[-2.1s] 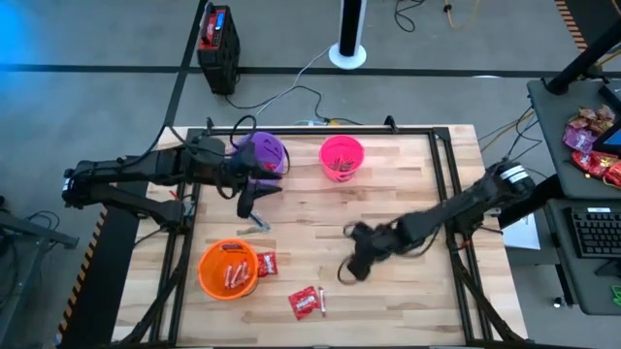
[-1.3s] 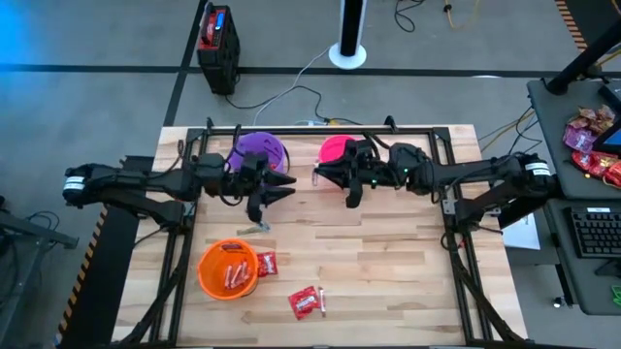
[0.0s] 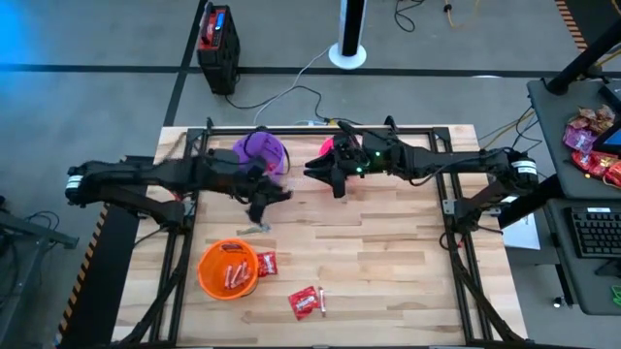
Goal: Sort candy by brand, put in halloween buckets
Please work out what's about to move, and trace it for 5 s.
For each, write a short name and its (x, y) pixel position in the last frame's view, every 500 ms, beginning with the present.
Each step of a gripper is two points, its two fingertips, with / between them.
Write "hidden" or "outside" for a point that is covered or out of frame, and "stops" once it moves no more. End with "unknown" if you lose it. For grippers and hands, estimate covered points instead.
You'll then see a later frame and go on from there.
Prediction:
pink-white candy roll: (287, 191) (230, 245) (239, 270) (240, 276) stops
blue wrapped candy: (258, 220) (258, 220) (258, 220) (258, 220) (258, 220) (258, 220) (258, 220) (257, 218) (278, 219) (288, 225) (287, 224)
green wrapped candy: (252, 231) (252, 231) (252, 231) (252, 231) (252, 231) (252, 231) (252, 231) (255, 224) (275, 229) (287, 235) (289, 235)
robot's left gripper: (292, 194)/(292, 195) (220, 254)/(220, 255) (217, 265)/(218, 269) (228, 255)/(229, 263) (233, 196)/(236, 204) (234, 190)/(238, 198) stops
robot's right gripper: (305, 172)/(306, 166) (309, 179)/(311, 171) (310, 181)/(312, 174) (311, 194)/(313, 186) (283, 205)/(287, 197) (267, 225)/(268, 215) (267, 233)/(269, 223) (271, 226)/(271, 225) (295, 225)/(295, 224) (309, 232)/(311, 225) (287, 228)/(290, 216)

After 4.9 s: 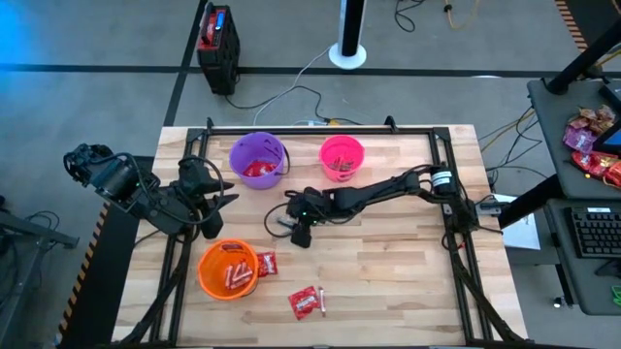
blue wrapped candy: (287, 224) (287, 222) (287, 221) (307, 196) hidden hidden (339, 164) stops
robot's left gripper: (234, 186)/(238, 194) (234, 186)/(238, 194) (234, 184)/(238, 192) (234, 185)/(238, 194) (249, 203)/(252, 211) (274, 236)/(277, 245) (292, 271)/(292, 280) (307, 302)/(306, 310) (313, 302)/(313, 310) (312, 298)/(311, 309) (312, 294)/(312, 304)
robot's right gripper: (291, 228)/(294, 216) (287, 232)/(290, 222) (290, 224)/(290, 223) (311, 194)/(312, 194) (339, 154)/(341, 152) (341, 159)/(347, 152) (354, 170)/(360, 162) (355, 183)/(361, 175) (357, 188)/(363, 179) stops

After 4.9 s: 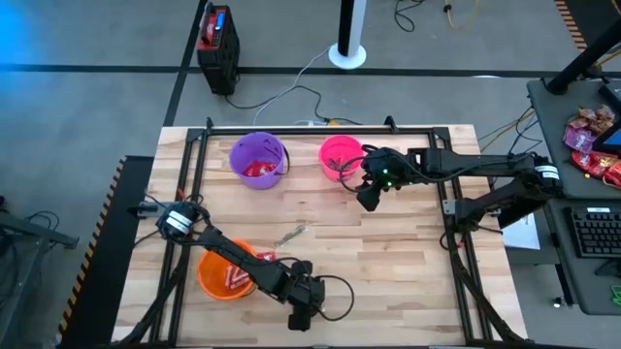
red candy packet: hidden hidden (310, 266) (280, 262) (251, 259) (233, 235) (238, 185) (250, 155) (256, 155) (259, 165) (259, 165)
robot's left gripper: (312, 294)/(312, 305) (313, 298)/(313, 298) (313, 273)/(313, 273) (243, 262)/(243, 262) (232, 257)/(232, 257) (234, 256)/(234, 256) (239, 186)/(239, 186) (255, 155)/(255, 155) (262, 147)/(262, 149) (256, 140)/(257, 145) (243, 162)/(244, 166)
robot's right gripper: (356, 188)/(362, 179) (356, 188)/(362, 179) (356, 188)/(361, 180) (354, 204)/(360, 197) (347, 223)/(355, 220) (334, 233)/(343, 230) (324, 220)/(332, 217) (322, 206)/(328, 200) (323, 205)/(328, 198) (320, 206)/(323, 197) (299, 221)/(298, 209)

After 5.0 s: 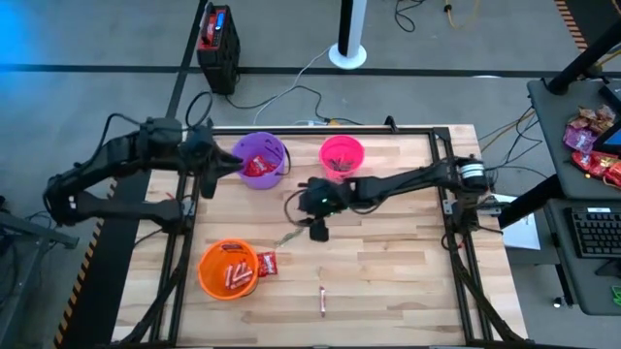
green wrapped candy: (290, 236) (290, 236) (290, 232) (312, 188) (332, 162) (340, 163) stops
robot's right gripper: (299, 221)/(298, 209) (299, 234)/(297, 223) (301, 232)/(300, 231) (310, 201)/(310, 201) (346, 152)/(346, 151) (346, 156)/(347, 154) (342, 154)/(347, 149) (332, 232)/(338, 229) (326, 298)/(338, 294) (315, 303)/(325, 297) (317, 298)/(318, 297)

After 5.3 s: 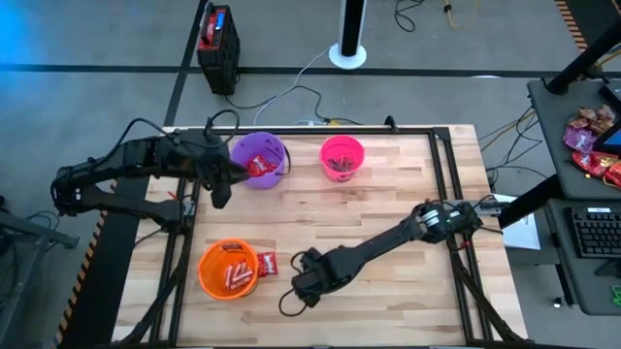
pink-white candy roll: hidden (230, 253) (233, 258) (237, 274) (237, 274) (237, 274) (237, 274) (237, 274) (237, 274) (234, 274) (225, 273)
robot's left gripper: (248, 172)/(250, 176) (233, 180)/(234, 185) (224, 175)/(224, 180) (223, 177)/(223, 182) (223, 172)/(224, 177) (226, 171)/(227, 175) stops
robot's right gripper: (323, 282)/(323, 281) (256, 246)/(256, 245) (233, 252)/(234, 245) (261, 251)/(263, 242) (275, 260)/(276, 249) (272, 268)/(271, 252) (273, 266)/(272, 251) (272, 267)/(272, 254) (268, 267)/(268, 254) (272, 266)/(272, 258) (276, 263)/(276, 263)

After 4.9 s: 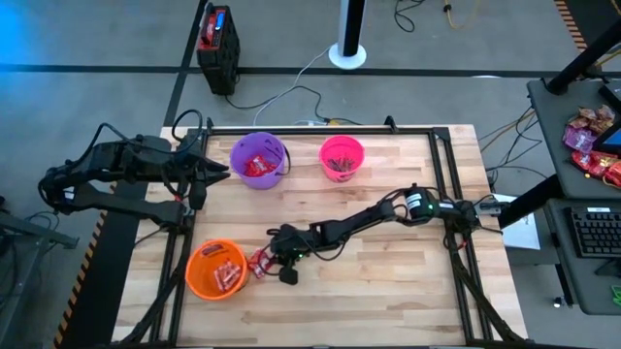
red candy packet: (260, 263) (267, 253) (268, 246) (268, 248) (269, 247) (270, 245) (272, 243) (270, 215) (267, 181) (264, 146) (260, 148)
robot's left gripper: (229, 170)/(230, 175) (229, 170)/(230, 175) (229, 170)/(230, 175) (229, 170)/(230, 175) (229, 170)/(231, 175) (232, 171)/(234, 176) (233, 169)/(235, 174) (227, 163)/(228, 168) (224, 149)/(226, 154) (227, 146)/(230, 150) (232, 147)/(235, 151)
robot's right gripper: (274, 263)/(274, 263) (274, 260)/(274, 260) (273, 251)/(273, 251) (264, 246)/(266, 234) (270, 252)/(272, 239) (272, 250)/(272, 248) (272, 242)/(272, 242) (270, 209)/(270, 209) (270, 142)/(270, 142) (265, 141)/(265, 141) (262, 145)/(262, 145)

